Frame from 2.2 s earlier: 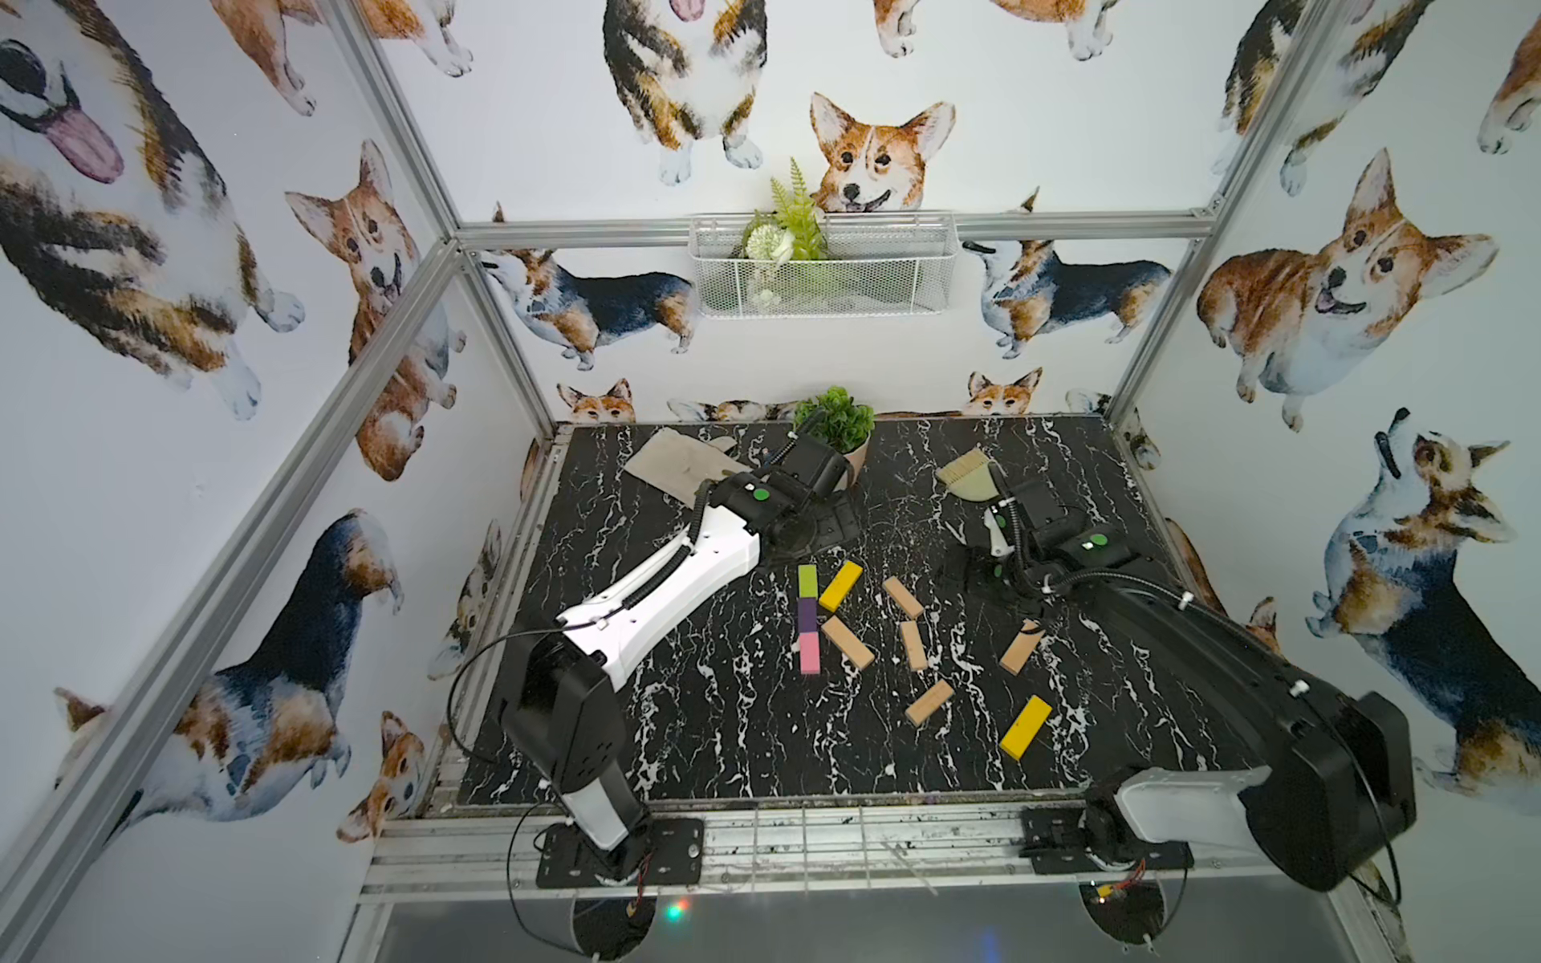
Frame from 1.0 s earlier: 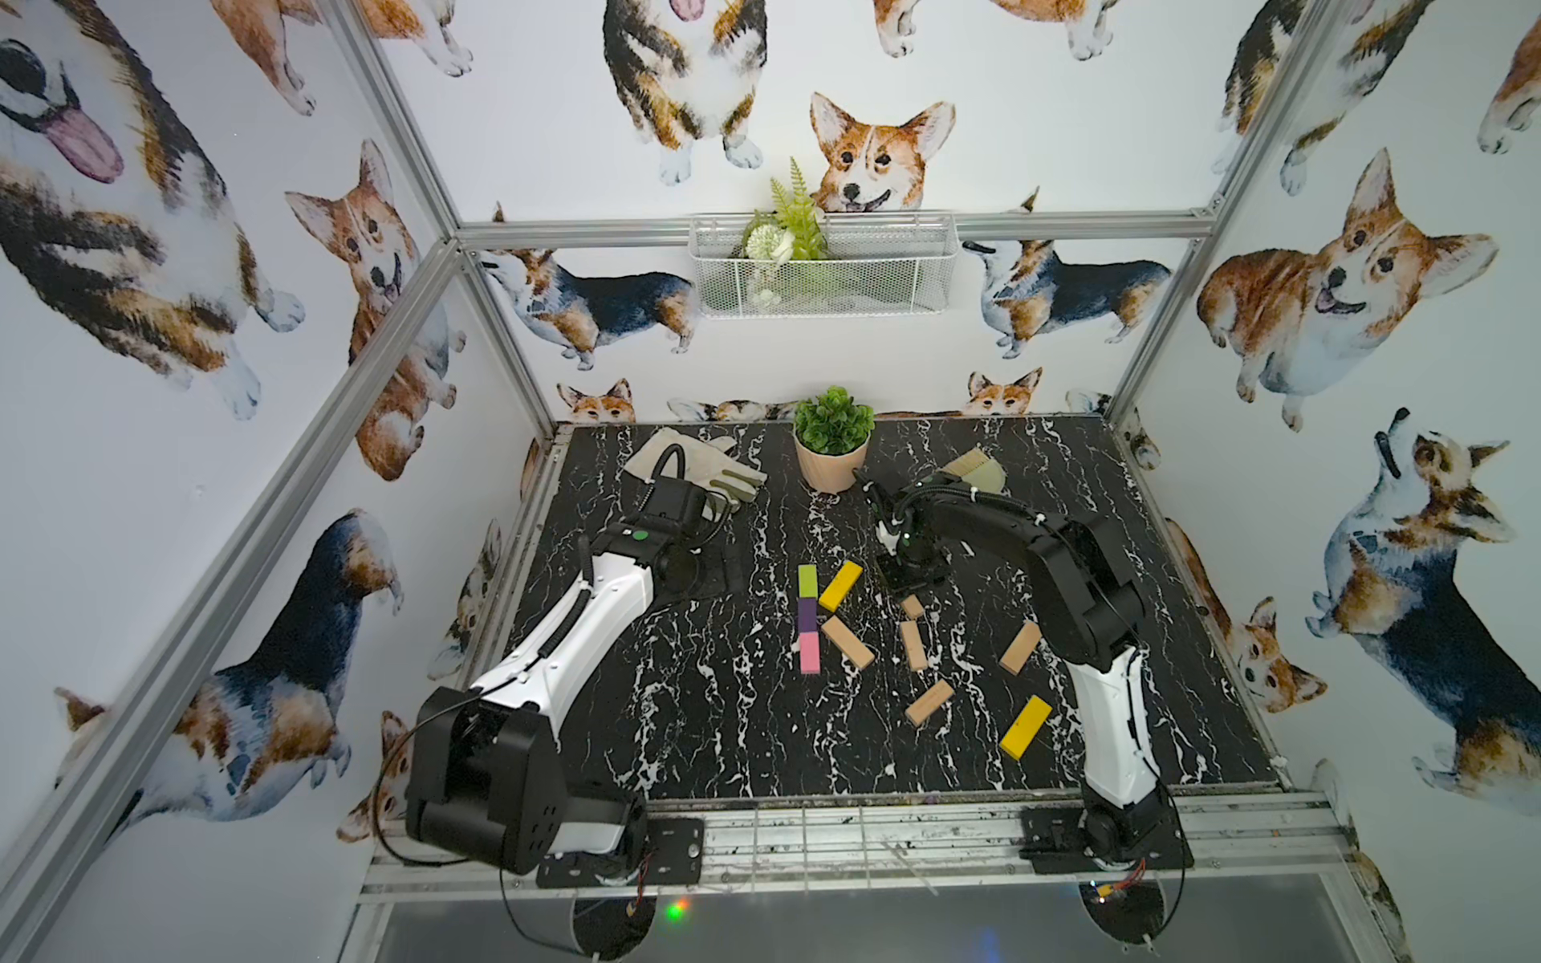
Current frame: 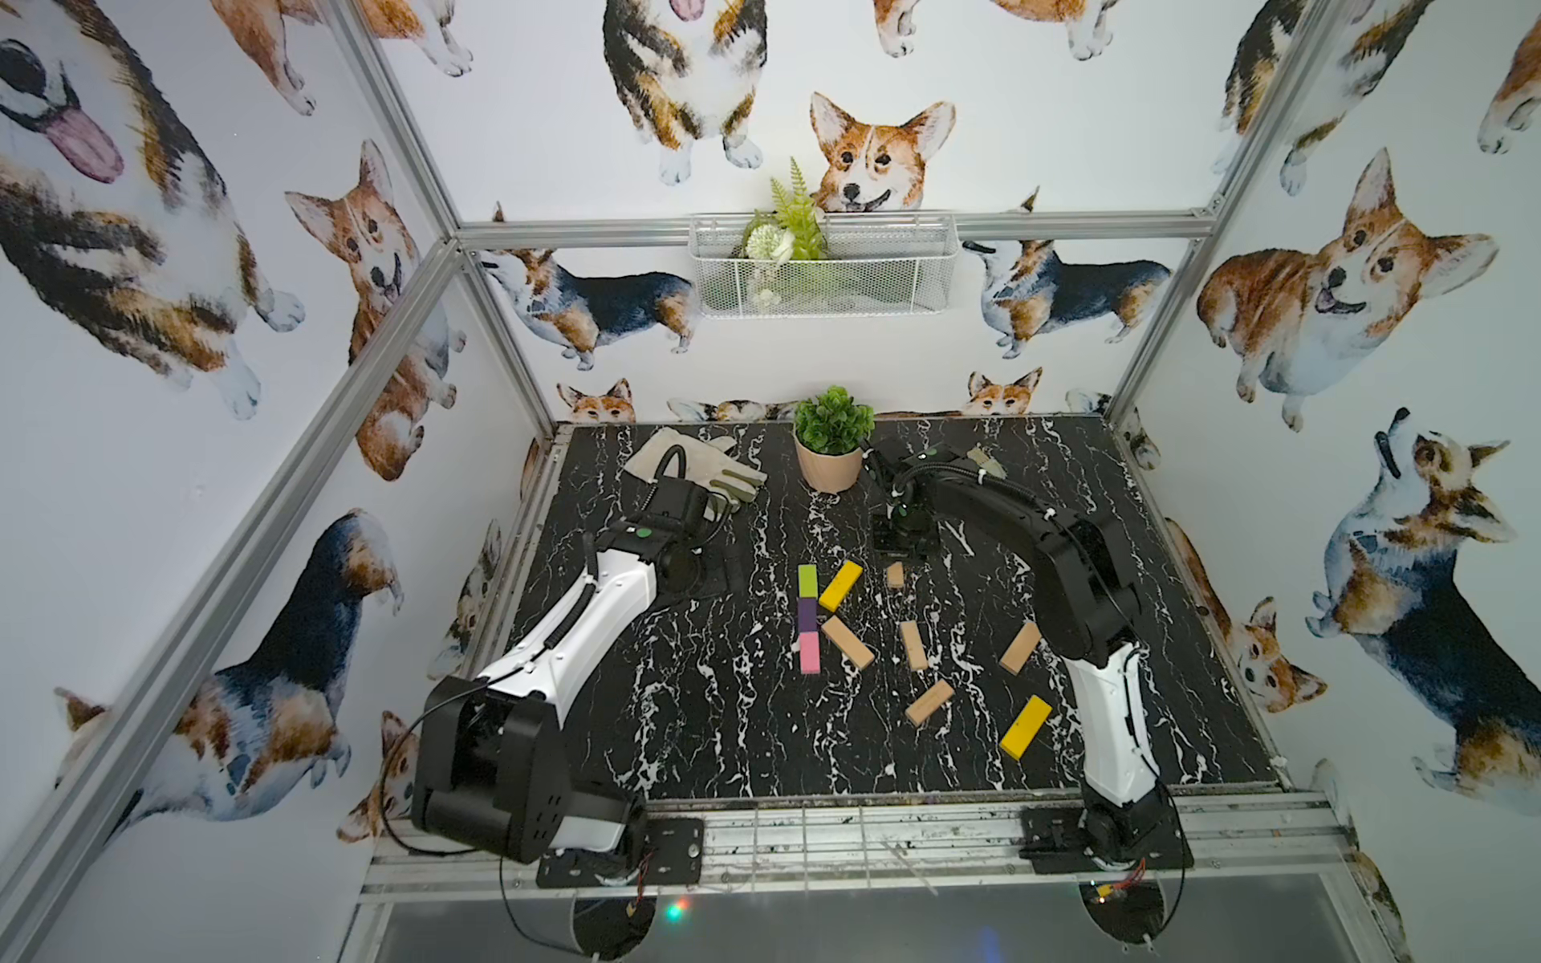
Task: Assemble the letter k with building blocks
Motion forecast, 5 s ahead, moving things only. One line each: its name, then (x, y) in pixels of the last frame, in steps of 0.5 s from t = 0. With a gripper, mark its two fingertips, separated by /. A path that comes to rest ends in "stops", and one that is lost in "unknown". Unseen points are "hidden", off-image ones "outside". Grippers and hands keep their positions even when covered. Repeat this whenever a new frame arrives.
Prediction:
left gripper: (696, 578)/(727, 592) (696, 578)/(727, 592) (696, 578)/(727, 592) (696, 578)/(727, 592) (815, 590)/(841, 608) (905, 619)/(941, 619) (898, 635)/(931, 631) (902, 640)/(924, 638) (895, 637)/(917, 635) (891, 626)/(913, 623) (891, 622)/(913, 619)
right gripper: (884, 561)/(905, 561) (884, 573)/(908, 573) (884, 573)/(908, 573) (881, 561)/(920, 561) (988, 588)/(1014, 570) (1026, 602)/(1047, 578) stops

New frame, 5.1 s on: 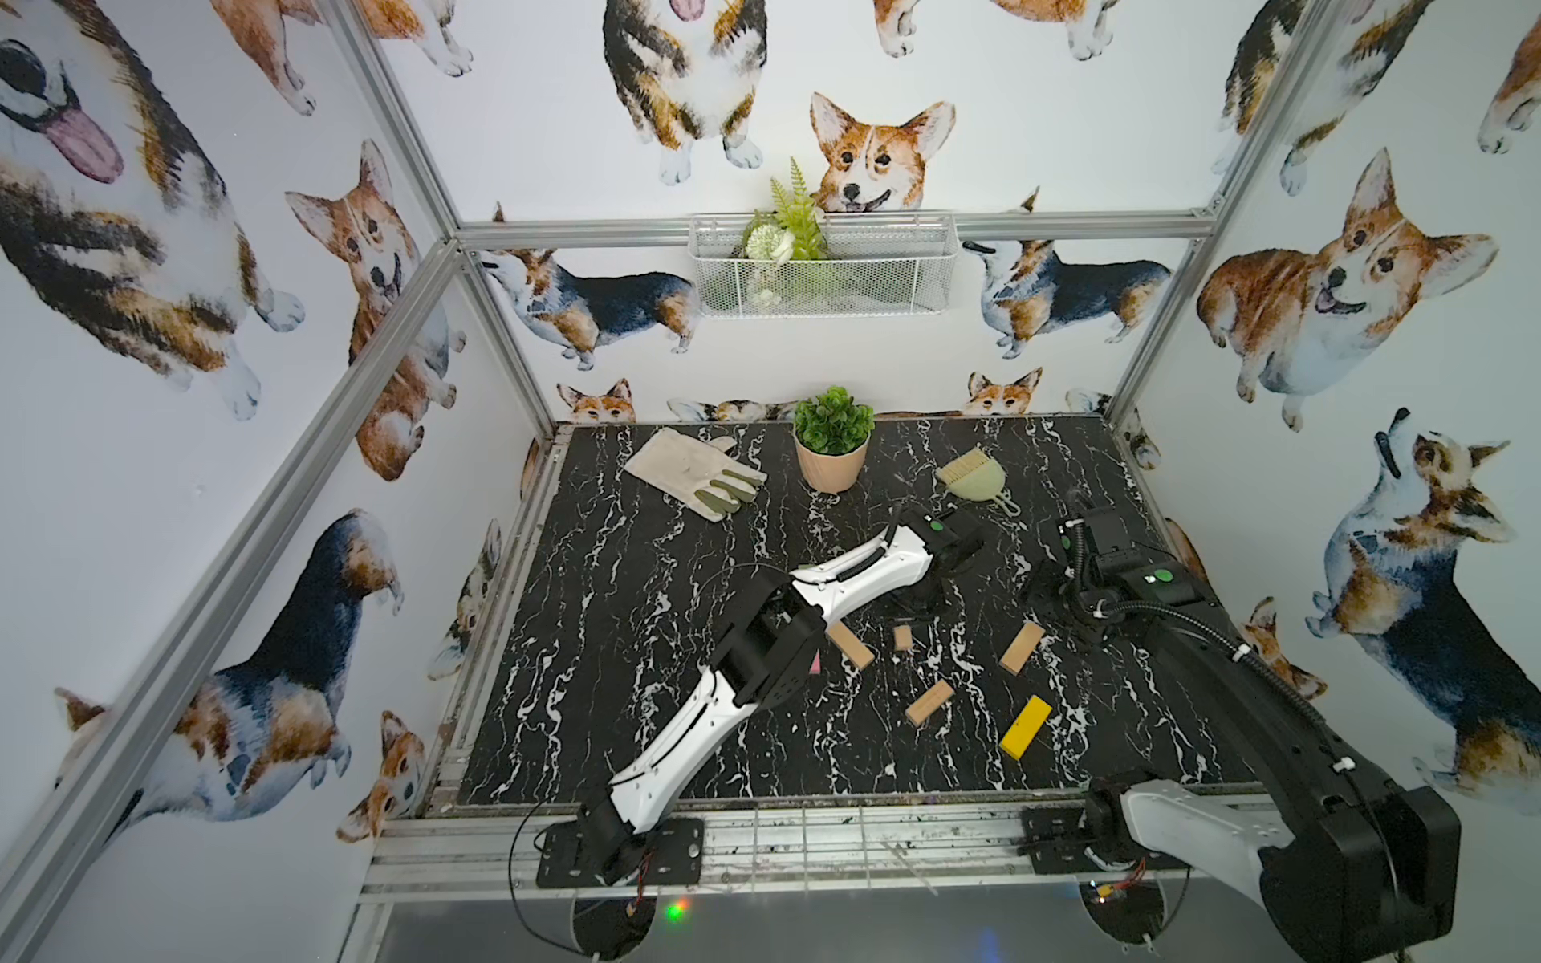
natural wooden block: (929, 703) (929, 703) (929, 703) (929, 703) (929, 703) (929, 703) (929, 703) (930, 704) (931, 708) (921, 704) (895, 678)
left gripper: (891, 621)/(913, 619) (891, 619)/(913, 617) (891, 619)/(913, 616) (891, 614)/(917, 612) (876, 591)/(916, 594) (784, 570)/(820, 580) (677, 578)/(716, 583) (660, 589)/(698, 594) stops
right gripper: (1021, 602)/(1043, 575) (1019, 600)/(1041, 573) (1016, 599)/(1038, 573) (1019, 599)/(1040, 573) (1015, 609)/(1037, 592) (956, 648)/(981, 670) (928, 663)/(957, 687) (925, 679)/(952, 702) (929, 693)/(946, 710) (918, 687)/(937, 699) (886, 660)/(909, 664)

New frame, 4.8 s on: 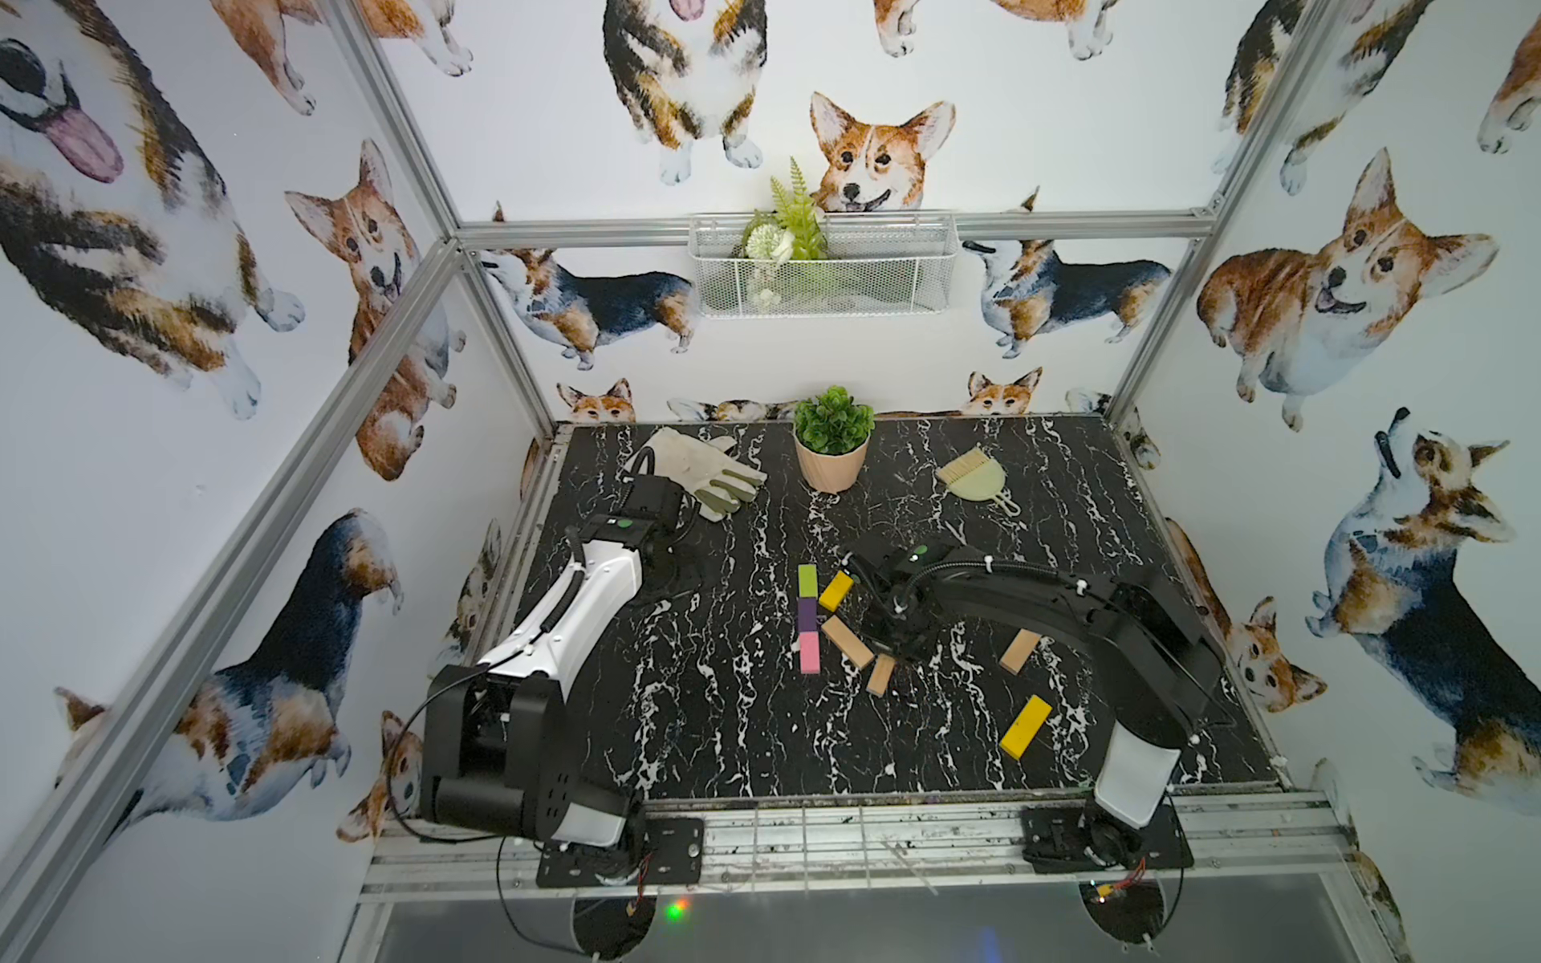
natural wooden block: (884, 669) (913, 691) (915, 684) (914, 681) (911, 676) (908, 671) stops
right gripper: (876, 652)/(898, 660) (901, 672)/(925, 672) stops

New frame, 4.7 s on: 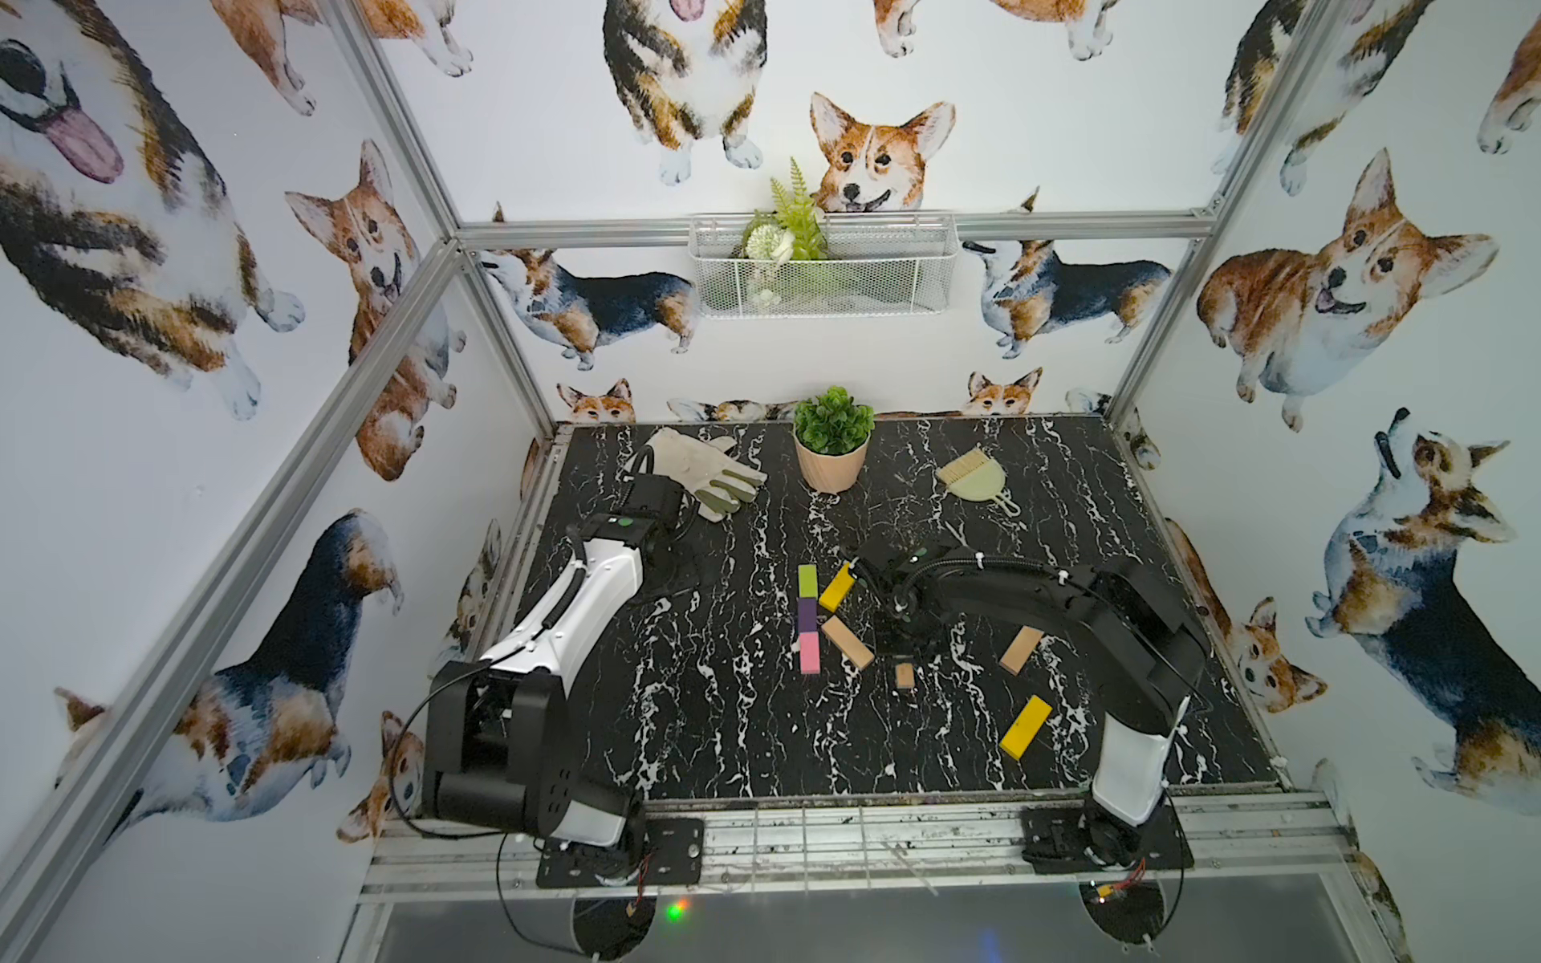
natural wooden block: (1021, 645) (1021, 645) (1021, 645) (1021, 645) hidden hidden (1020, 647) (1008, 634) (962, 590) (941, 592) (937, 595)
left gripper: (660, 587)/(698, 592) (660, 587)/(698, 592) (722, 585)/(761, 590) (912, 604)/(948, 621) (989, 635)/(1024, 654) (1004, 647)/(1037, 665) (1011, 642)/(1032, 656) (999, 627)/(1020, 641) (954, 583)/(974, 597) (934, 585)/(954, 599) (929, 587)/(949, 602)
right gripper: (893, 662)/(915, 662) (893, 662)/(915, 662) (968, 582)/(985, 554) (1063, 566)/(1090, 532) (1081, 569)/(1110, 535) (1079, 574)/(1108, 540) (1079, 578)/(1108, 545) (1078, 581)/(1107, 548) (1073, 585)/(1102, 554) stops

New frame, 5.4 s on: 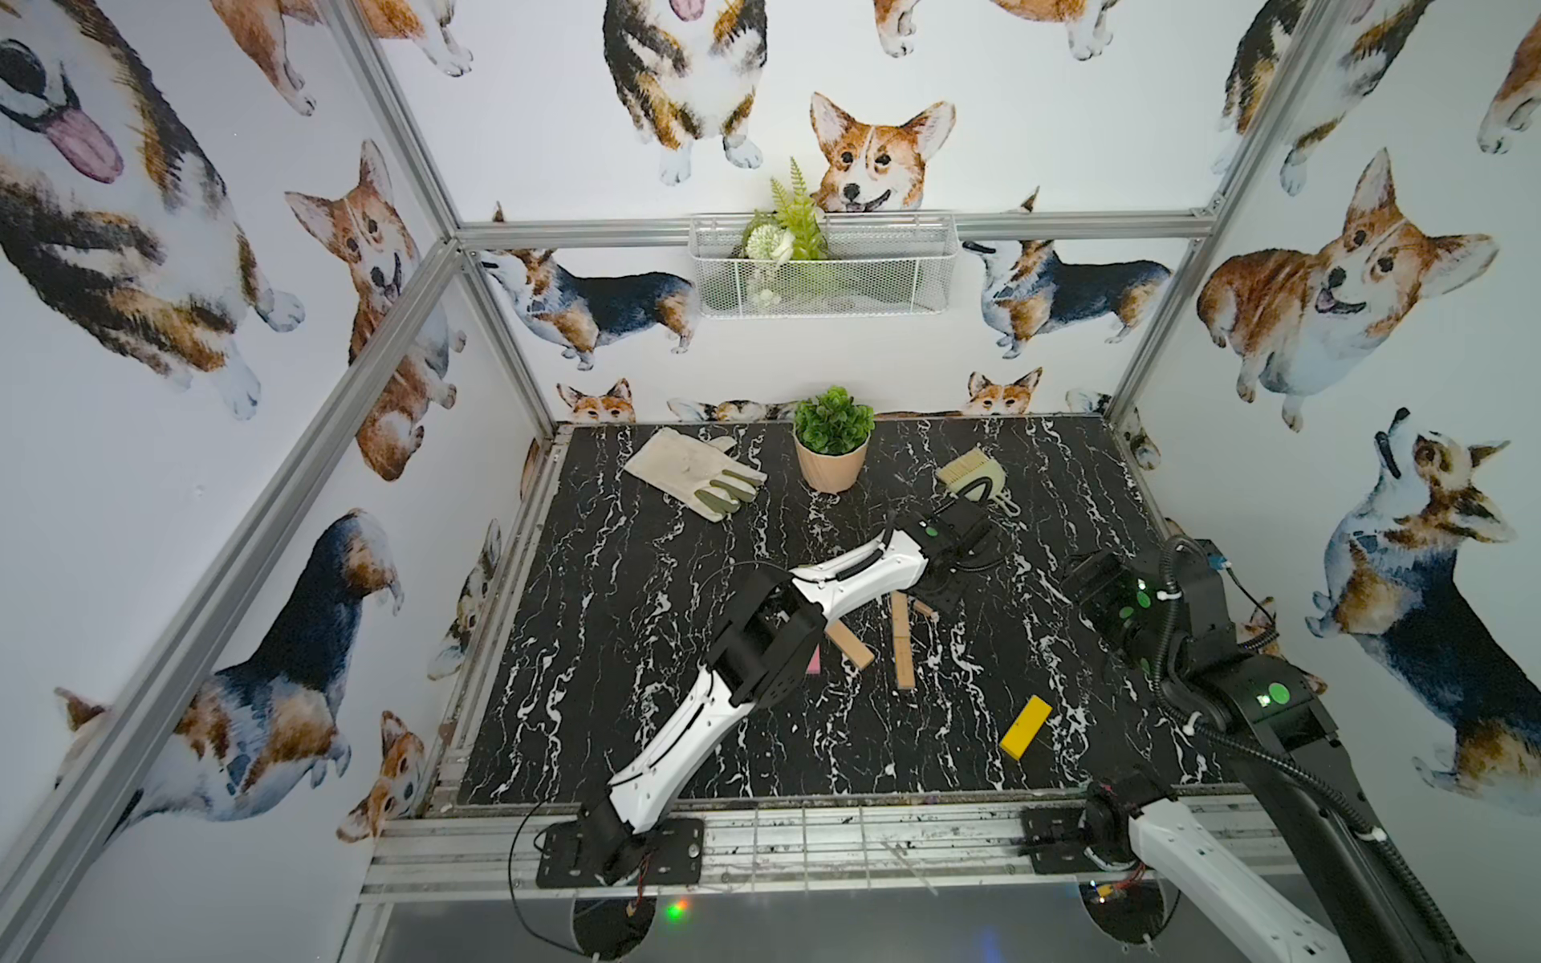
yellow block: (1026, 727) (1026, 727) (1026, 727) (1026, 727) (1026, 727) (1027, 728) (1015, 704) (982, 640) (962, 643) (950, 652) (942, 651)
left gripper: (929, 587)/(949, 602) (925, 585)/(944, 599) (922, 580)/(954, 602) (854, 546)/(891, 556) (756, 565)/(795, 571) (728, 571)/(767, 575) stops
right gripper: (1067, 587)/(1095, 556) (1064, 587)/(1093, 556) (1062, 590)/(1091, 559) (1043, 635)/(1072, 648) (1024, 688)/(1056, 716) (1023, 712)/(1046, 730) (1010, 692)/(1032, 705) (971, 634)/(995, 637) (948, 640)/(969, 629) (935, 653)/(954, 638) (928, 651)/(947, 637)

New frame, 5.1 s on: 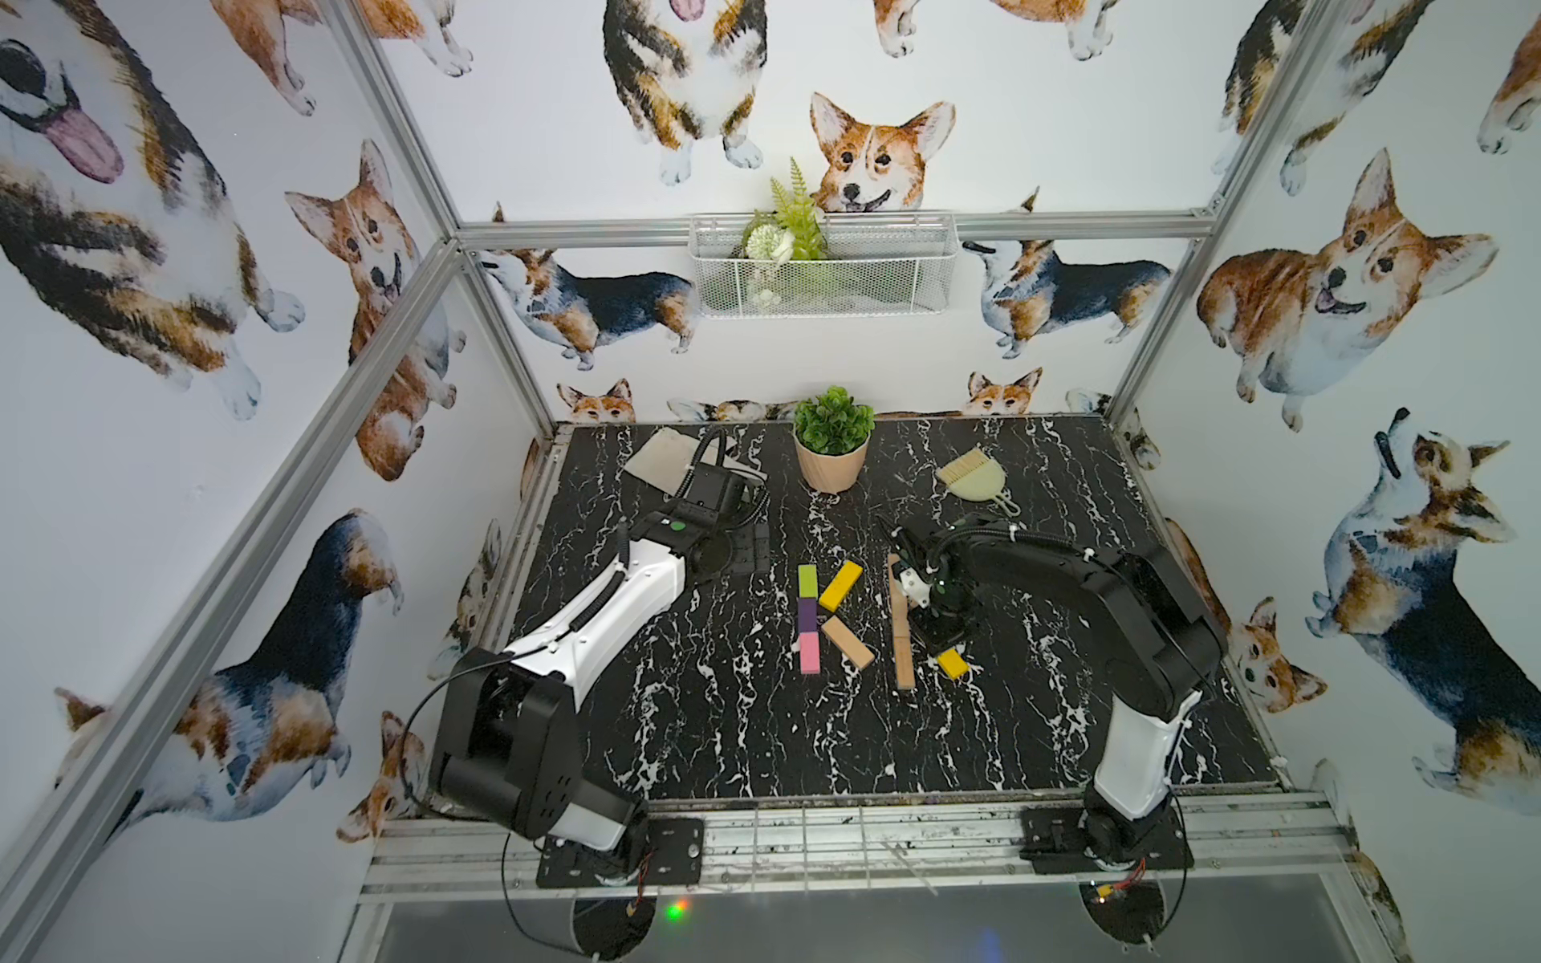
left gripper: (732, 568)/(770, 571) (732, 568)/(770, 571) (732, 568)/(770, 571) (732, 568)/(770, 571) (728, 568)/(767, 571) (706, 558)/(745, 563) (673, 544)/(712, 550) (636, 546)/(677, 549) (647, 565)/(687, 567) (658, 568)/(697, 571) (660, 568)/(698, 571)
right gripper: (927, 650)/(946, 636) (923, 648)/(942, 634) (925, 637)/(947, 623) (934, 605)/(966, 591) (1043, 604)/(1080, 597) (1056, 604)/(1094, 601) (1027, 595)/(1066, 593) (1020, 575)/(1059, 573) (1016, 578)/(1055, 575) (1019, 573)/(1057, 571) (1023, 566)/(1062, 563)

